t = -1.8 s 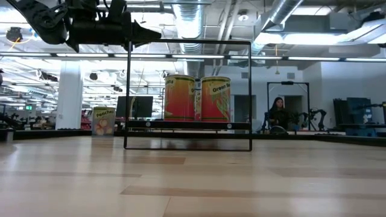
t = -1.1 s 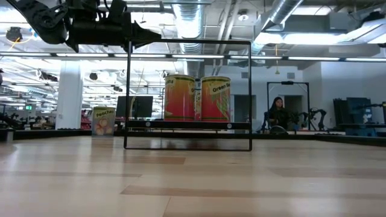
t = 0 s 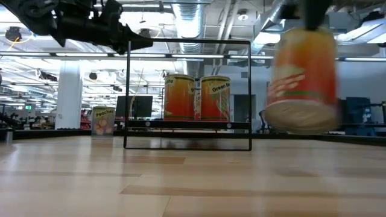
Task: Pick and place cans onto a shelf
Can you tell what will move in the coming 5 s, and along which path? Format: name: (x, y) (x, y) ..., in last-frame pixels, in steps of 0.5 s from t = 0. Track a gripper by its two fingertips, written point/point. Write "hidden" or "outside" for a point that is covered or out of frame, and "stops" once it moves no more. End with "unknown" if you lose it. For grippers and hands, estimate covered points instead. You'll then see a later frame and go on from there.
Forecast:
red and yellow corn can: (303, 81) (189, 87) (157, 97) (127, 83) (138, 93) (150, 112) (154, 112) stops
robot's left gripper: (153, 41)/(153, 41) (137, 36)/(137, 36) (136, 41)/(136, 41) (135, 47)/(135, 47) (135, 45)/(135, 45) (135, 46)/(135, 46) (134, 46)/(134, 46) (134, 42)/(134, 42) outside outside (160, 27)/(154, 23)
robot's right gripper: (323, 21)/(322, 21) (214, 43)/(214, 43) (187, 57)/(187, 57) (160, 44)/(160, 44) (167, 53)/(167, 53) (168, 55)/(161, 55) (200, 2)/(198, 4) (233, 21)/(233, 21) (270, 14)/(269, 14) (270, 21)/(269, 21) (264, 31)/(264, 31)

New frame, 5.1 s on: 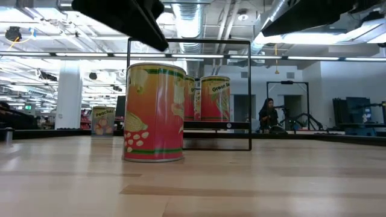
red and yellow corn can: (154, 112) (154, 112) (156, 112) (160, 113) (165, 113) (154, 7) (162, 35) (170, 91) hidden hidden hidden
robot's left gripper: (165, 38)/(158, 35) (160, 58)/(155, 56) (165, 48)/(159, 44) (161, 67)/(154, 66) (162, 68)/(160, 68) outside (156, 7)/(156, 7) (171, 74)/(171, 74) (179, 84)/(179, 84) (179, 88)/(179, 88) (180, 87)/(180, 87)
robot's right gripper: (264, 32)/(264, 32) (265, 34)/(265, 34) (265, 34)/(265, 34) (265, 34)/(264, 35) (261, 37)/(261, 38) stops

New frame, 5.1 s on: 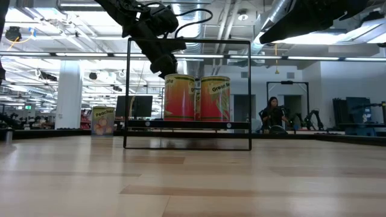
peaches can: (103, 122) (103, 122) (103, 122) (103, 122) (103, 122) (103, 122) (103, 122) (104, 122) (105, 122) (113, 97) (134, 78)
robot's left gripper: (182, 85)/(182, 86) (181, 79)/(181, 80) (177, 89)/(177, 89) (180, 91)/(180, 91) (181, 82)/(181, 82) (149, 70)/(149, 70) (112, 89)/(112, 90) (107, 106)/(107, 108) (105, 110)/(105, 111) (110, 82)/(110, 82) (120, 54)/(120, 54)

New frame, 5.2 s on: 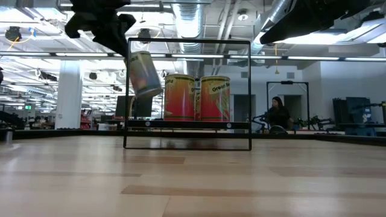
peaches can: (144, 75) (160, 85) (175, 95) (179, 100) (177, 103) (177, 104) (177, 104) hidden hidden hidden hidden
robot's left gripper: (128, 54)/(128, 54) (151, 62)/(151, 62) (167, 77)/(167, 77) (173, 79)/(173, 79) (173, 78)/(172, 79) (173, 78)/(173, 79) (175, 79)/(175, 79) (179, 87)/(179, 87) (177, 86)/(177, 86) (176, 80)/(176, 80) (177, 48)/(177, 48)

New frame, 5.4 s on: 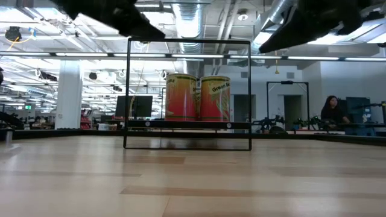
robot's left gripper: (165, 33)/(165, 33) (139, 37)/(139, 37) (124, 42)/(124, 42) (112, 53)/(112, 53) (106, 52)/(106, 52) (106, 55)/(106, 55) (107, 58)/(107, 58) stops
robot's right gripper: (261, 48)/(261, 48) (235, 35)/(235, 35) (250, 38)/(250, 38) (280, 39)/(280, 39) (297, 47)/(297, 47) (293, 71)/(293, 72) stops

